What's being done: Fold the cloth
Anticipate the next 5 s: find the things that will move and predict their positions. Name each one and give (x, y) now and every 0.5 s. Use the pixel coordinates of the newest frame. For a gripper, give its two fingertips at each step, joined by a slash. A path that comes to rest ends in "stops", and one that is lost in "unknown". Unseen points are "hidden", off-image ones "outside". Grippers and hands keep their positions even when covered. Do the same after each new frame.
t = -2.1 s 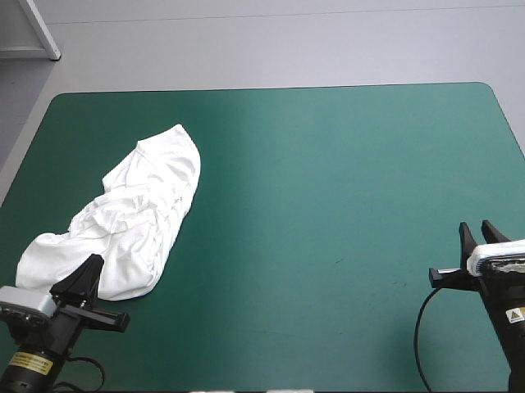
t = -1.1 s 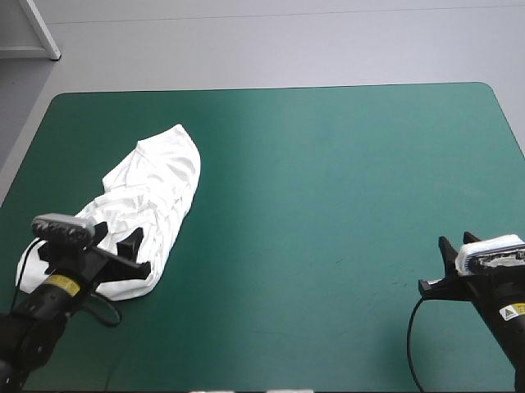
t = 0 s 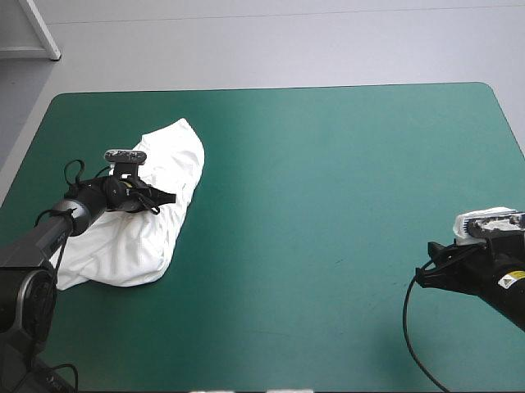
white T-shirt: (135, 211) (241, 222) (275, 245) (275, 245) (275, 245) (275, 245) (275, 245) (275, 245) (268, 215) (260, 181) (255, 154)
left gripper: (143, 204)/(147, 205) (249, 219)/(251, 223) (289, 243)/(292, 247) (234, 210)/(249, 223) (202, 205)/(216, 217) (183, 215)/(189, 220) (184, 215)/(187, 218) (181, 213)/(184, 216) (155, 181)/(159, 183) (126, 145)/(130, 147) (102, 113)/(107, 116)
right gripper: (430, 243)/(456, 241) (433, 237)/(460, 234) (437, 240)/(464, 238) (419, 241)/(445, 241) (411, 236)/(437, 235) (408, 228)/(434, 226) (402, 200)/(427, 197) (373, 190)/(386, 201) (384, 170)/(393, 178) (400, 148)/(407, 152) (414, 129)/(419, 128)

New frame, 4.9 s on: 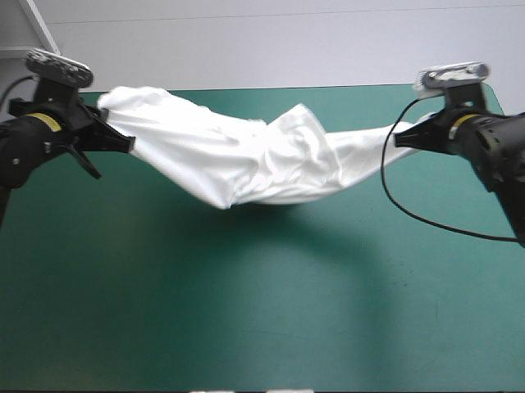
white T-shirt: (253, 151) (264, 169) (274, 186) (284, 202) stops
left gripper: (100, 113)/(105, 115) (117, 116)/(122, 118) (134, 119)/(139, 122) (151, 122)/(156, 124) (172, 122)/(180, 125) (125, 142)/(148, 147) (139, 181)/(161, 189) (156, 196)/(169, 204) (162, 198)/(167, 202) (160, 197)/(165, 201) (158, 196)/(162, 198)
right gripper: (414, 129)/(419, 129) (411, 124)/(416, 124) (407, 119)/(412, 119) (403, 115)/(408, 114) (390, 134)/(397, 133) (407, 140)/(433, 141) (379, 223)/(405, 224) (369, 257)/(395, 257) (361, 263)/(383, 263) (346, 275)/(360, 274) (333, 285)/(339, 283)

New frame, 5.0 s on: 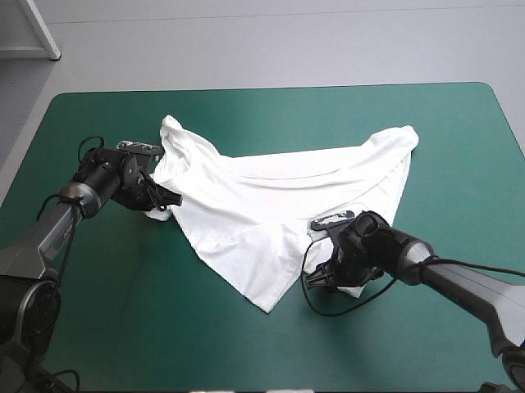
white T-shirt: (283, 205) (278, 193) (262, 149) (309, 130) (290, 146) (300, 163) (306, 170) (307, 175) stops
left gripper: (158, 196)/(162, 199) (137, 166)/(141, 168) (67, 93)/(72, 95) (15, 54)/(21, 56) (66, 72)/(72, 73) (137, 101)/(141, 102) (175, 105)/(180, 107) (170, 103)/(187, 107) (140, 117)/(163, 121) (149, 136)/(166, 140) (164, 156)/(174, 160)
right gripper: (332, 286)/(339, 284) (365, 239)/(369, 238) (455, 106)/(460, 105) (521, 75)/(523, 74) (506, 88)/(507, 87) (422, 103)/(425, 102) (386, 113)/(391, 113) (383, 122)/(404, 120) (408, 132)/(434, 131) (412, 167)/(438, 166) (412, 206)/(438, 205)

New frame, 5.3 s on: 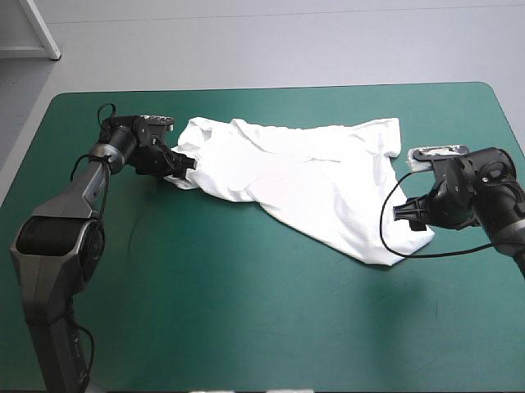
white T-shirt: (307, 178) (307, 178) (306, 177) (301, 165) (293, 127) (297, 132) (306, 171) (288, 175) stops
left gripper: (172, 166)/(179, 170) (174, 164)/(178, 167) (168, 154)/(172, 157) (123, 109)/(128, 112) (33, 67)/(38, 70) (46, 83)/(50, 86) (143, 117)/(147, 120) (171, 112)/(180, 115) (159, 114)/(178, 118) (146, 115)/(167, 117) (148, 121)/(169, 121)
right gripper: (413, 227)/(438, 225) (415, 230)/(429, 229) (423, 219)/(428, 219) (463, 149)/(467, 149) (523, 85)/(523, 85) (519, 68)/(521, 68) (471, 88)/(476, 87) (402, 121)/(415, 120) (374, 119)/(400, 117) (325, 175)/(349, 167) (292, 229)/(314, 218)

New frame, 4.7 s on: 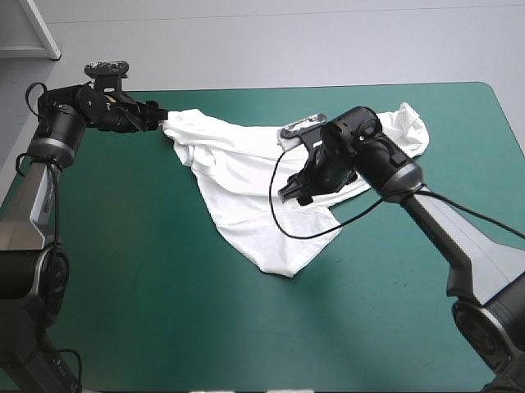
white T-shirt: (289, 175) (289, 175) (289, 175) (286, 173) (288, 165) (296, 134) (296, 115) (280, 159) (256, 178) (250, 194) (251, 202)
left gripper: (141, 115)/(162, 116) (155, 126)/(174, 124) (179, 130)/(184, 132) (173, 112)/(177, 113) (169, 105)/(172, 106) (148, 61)/(152, 63) (87, 2)/(93, 3) (40, 16)/(46, 18) (91, 41)/(96, 43) (143, 78)/(148, 80) (148, 88)/(167, 90)
right gripper: (303, 201)/(326, 192) (283, 249)/(306, 236) (277, 261)/(297, 247) (277, 275)/(288, 267) (299, 249)/(303, 246) (391, 180)/(395, 178) (523, 99)/(523, 99) (503, 55)/(504, 54) (432, 46)/(437, 45) (384, 91)/(389, 90) (370, 92)/(392, 91)

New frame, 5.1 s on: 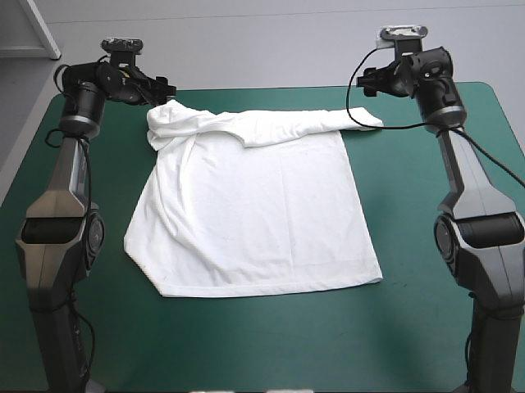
white T-shirt: (251, 202) (251, 202) (251, 202) (251, 202) (253, 201) (252, 199) (245, 161) (238, 122) (237, 140) (234, 86) (234, 16)
left gripper: (148, 89)/(169, 91) (120, 90)/(145, 91) (113, 181)/(137, 183) (124, 243)/(148, 243) (142, 242)/(147, 243) (140, 236)/(144, 237) (74, 138)/(76, 140) (8, 41)/(8, 44) (36, 9)/(40, 11) (59, 0)/(65, 0) (41, 0)/(47, 0)
right gripper: (368, 92)/(393, 91) (390, 97)/(417, 96) (389, 196)/(415, 196) (383, 239)/(409, 237) (362, 259)/(386, 257) (370, 260)/(377, 259) (434, 142)/(440, 141) (497, 24)/(503, 23) (445, 2)/(451, 2) (411, 0)/(416, 0) (431, 0)/(436, 0)

